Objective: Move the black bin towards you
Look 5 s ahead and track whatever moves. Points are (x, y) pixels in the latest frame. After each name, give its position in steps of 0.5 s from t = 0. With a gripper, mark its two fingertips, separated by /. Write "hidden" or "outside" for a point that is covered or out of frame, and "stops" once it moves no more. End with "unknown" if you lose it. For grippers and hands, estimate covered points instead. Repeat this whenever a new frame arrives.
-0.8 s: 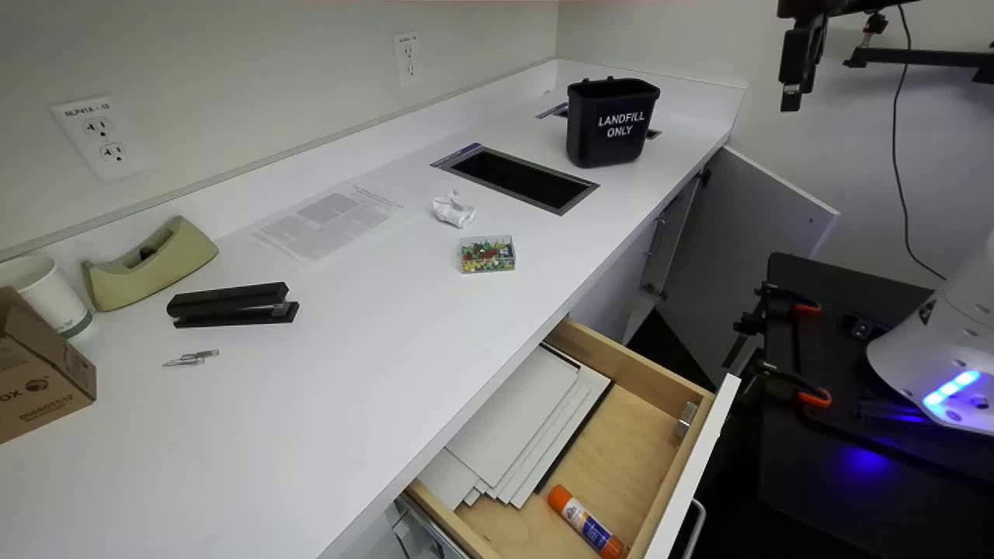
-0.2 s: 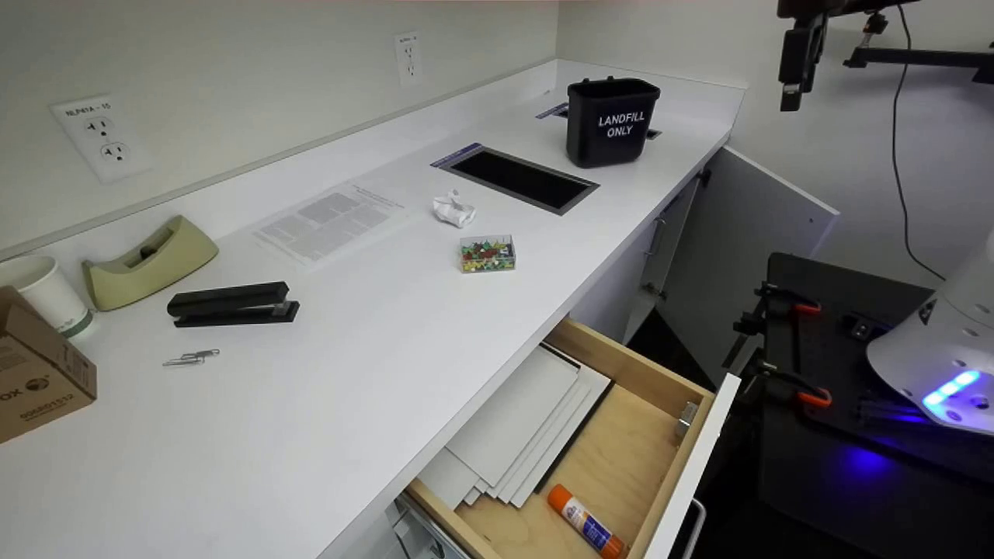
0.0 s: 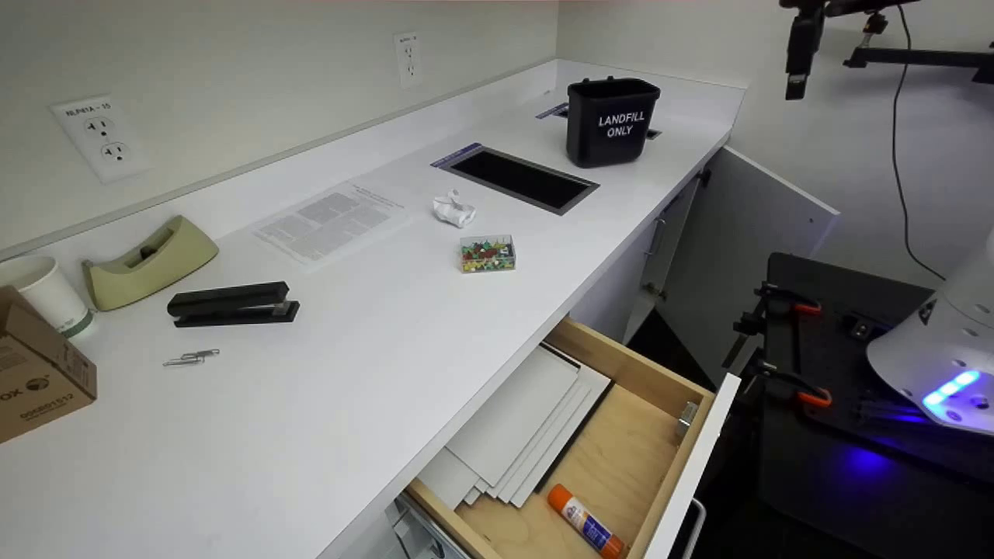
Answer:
black bin with white lettering: (610, 123) (610, 123) (610, 123) (610, 123) (610, 123) (610, 123) (610, 123) (611, 120) (618, 116) (660, 114) (666, 118)
gripper: (798, 76)/(793, 97) (768, 21)/(784, 40) (755, 19)/(775, 37) (686, 36)/(714, 55) (640, 60)/(670, 75) (611, 90)/(638, 103) (612, 114)/(629, 121) (622, 113)/(624, 114) (629, 108)/(631, 109) (671, 108)/(673, 109) (673, 113)/(674, 115)

